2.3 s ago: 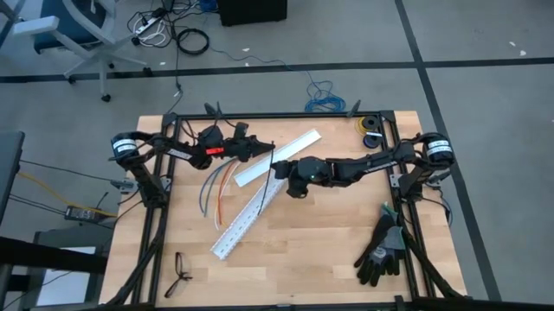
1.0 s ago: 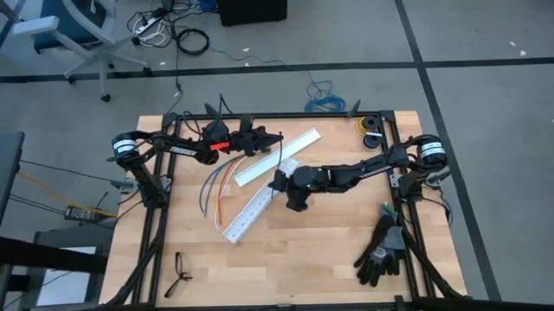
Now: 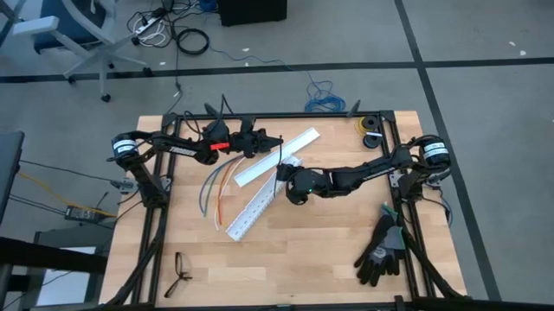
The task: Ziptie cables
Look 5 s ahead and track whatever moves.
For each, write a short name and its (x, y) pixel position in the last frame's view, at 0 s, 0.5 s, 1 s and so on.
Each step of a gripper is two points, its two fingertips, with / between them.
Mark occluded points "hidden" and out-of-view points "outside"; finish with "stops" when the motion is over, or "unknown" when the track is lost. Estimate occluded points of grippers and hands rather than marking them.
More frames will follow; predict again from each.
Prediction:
black zip tie: (279, 168) (279, 166) (280, 167) (281, 168) (282, 169) (283, 170) (281, 163) (278, 155) stops
robot's left gripper: (282, 141)/(282, 141) (282, 138)/(282, 138) (283, 137)/(283, 137) (283, 138)/(283, 138) (284, 145)/(284, 145) (279, 144)/(279, 144) (271, 140)/(271, 140) (269, 137)/(269, 137) (271, 140)/(271, 140) stops
robot's right gripper: (281, 168)/(277, 167) (279, 172)/(274, 172) (274, 183)/(270, 183) (266, 183)/(266, 183) (267, 177)/(267, 177) (269, 178)/(269, 178) (273, 162)/(273, 162) (275, 153)/(275, 153) (275, 151)/(275, 151) (273, 158)/(273, 158) (274, 156)/(274, 156)

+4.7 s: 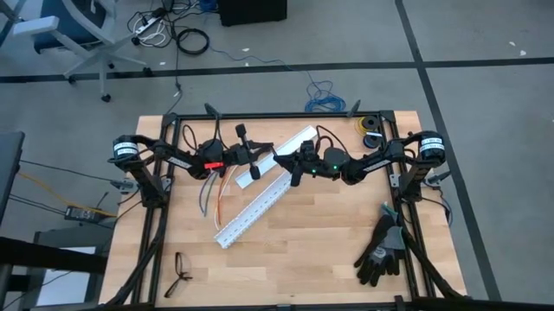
robot's left gripper: (273, 143)/(273, 143) (272, 140)/(272, 140) (273, 143)/(273, 143) (273, 143)/(273, 143) (278, 145)/(278, 145) (278, 146)/(278, 146) (277, 149)/(277, 149) (272, 149)/(272, 149) (274, 155)/(274, 155) stops
robot's right gripper: (274, 157)/(274, 157) (275, 154)/(275, 154) (275, 151)/(275, 151) (275, 150)/(275, 150) (273, 148)/(273, 148) (274, 148)/(274, 148) (273, 150)/(274, 147) (276, 148)/(277, 145) (277, 151)/(277, 147) (276, 152)/(276, 149) (277, 147)/(277, 144)

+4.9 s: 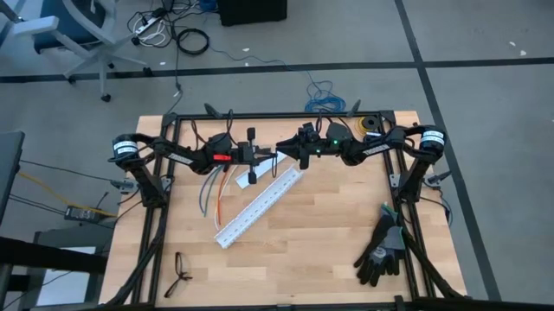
black zip tie: (274, 163) (275, 162) (276, 162) (277, 162) (277, 162) (278, 162) (270, 162) (258, 161) (257, 168) (259, 177) (261, 186)
robot's left gripper: (277, 155)/(277, 155) (277, 154)/(277, 154) (277, 154)/(277, 154) (280, 154)/(280, 154) (280, 155)/(280, 155) (280, 159)/(280, 159) (280, 156)/(280, 156) (260, 154)/(260, 154) (256, 164)/(256, 164) (263, 173)/(263, 173) (264, 180)/(264, 180)
robot's right gripper: (277, 147)/(277, 144) (277, 151)/(276, 148) (277, 151)/(276, 148) (277, 151)/(276, 148) (277, 149)/(277, 149) (278, 142)/(278, 142) (279, 149)/(278, 144) (279, 150)/(278, 144) (290, 163)/(292, 159) (310, 171)/(311, 168) (308, 187)/(308, 183)

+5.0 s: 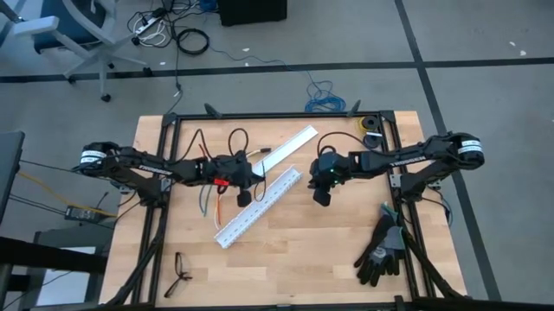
black zip tie: (261, 186) (240, 197) (233, 203) (233, 206) (233, 207) (233, 208) (233, 208) (233, 208) (233, 208) (233, 208) (236, 205)
bundle of coloured cables: (223, 180) (223, 180) (223, 180) (223, 180) (223, 180) (223, 180) (223, 180) (223, 180) (223, 180) (224, 179) (233, 171)
robot's left gripper: (264, 180)/(264, 180) (245, 188)/(245, 188) (240, 191)/(240, 192) (241, 196)/(242, 199) (244, 166)/(246, 169) (241, 155)/(245, 164) (243, 157)/(248, 166) (238, 153)/(242, 161) (242, 150)/(246, 158) (254, 144)/(257, 152) (261, 138)/(262, 139)

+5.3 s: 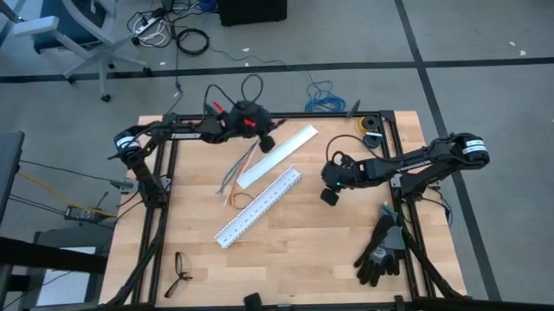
black zip tie: (241, 200) (249, 196) (257, 192) (265, 187) (264, 188) (263, 188) (263, 188) (272, 187) (293, 183) (337, 168) (342, 164)
flat white duct cover: (276, 157) (279, 155) (282, 153) stops
bundle of coloured cables: (245, 161) (265, 166) (286, 171) (306, 176) (306, 177) (306, 177) (306, 177) (314, 176) (334, 170) (365, 155) (351, 165)
robot's left gripper: (277, 126)/(277, 127) (309, 121)/(309, 122) (326, 154)/(326, 155) (327, 155)/(328, 157) (327, 156)/(327, 157) (327, 156)/(327, 157) (327, 154)/(328, 159) (327, 156)/(328, 168) (312, 142)/(313, 155) (281, 130)/(285, 142) (251, 143)/(255, 154)
robot's right gripper: (324, 181)/(325, 177) (335, 183)/(337, 180) (336, 180)/(338, 177) (333, 164)/(334, 161) (322, 167)/(324, 158) (313, 167)/(314, 161) (313, 163)/(313, 163) (314, 164)/(314, 164) (338, 152)/(338, 152) (370, 131)/(370, 131) (340, 154)/(340, 154)

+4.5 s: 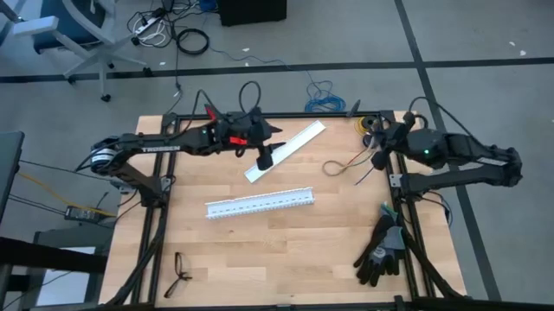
white slotted cable duct: (260, 203) (260, 203) (260, 203) (259, 201) (258, 195) (257, 190) (246, 171) (235, 160) stops
bundle of coloured cables: (365, 155) (351, 165) (342, 174) (339, 180) (341, 181) (344, 183) stops
robot's left gripper: (281, 130)/(285, 142) (251, 143)/(255, 154) (239, 169)/(241, 179) (242, 189)/(244, 199) (242, 194)/(243, 202) (248, 196)/(248, 196) (229, 164)/(229, 164) (221, 164)/(221, 164) (223, 167)/(226, 170) (232, 158)/(236, 163) (266, 154)/(268, 160)
robot's right gripper: (370, 131)/(370, 131) (340, 154)/(340, 154) (315, 174)/(315, 174) (319, 177)/(319, 177) (322, 181)/(322, 181) (325, 180)/(325, 180) (326, 180)/(326, 180) stops

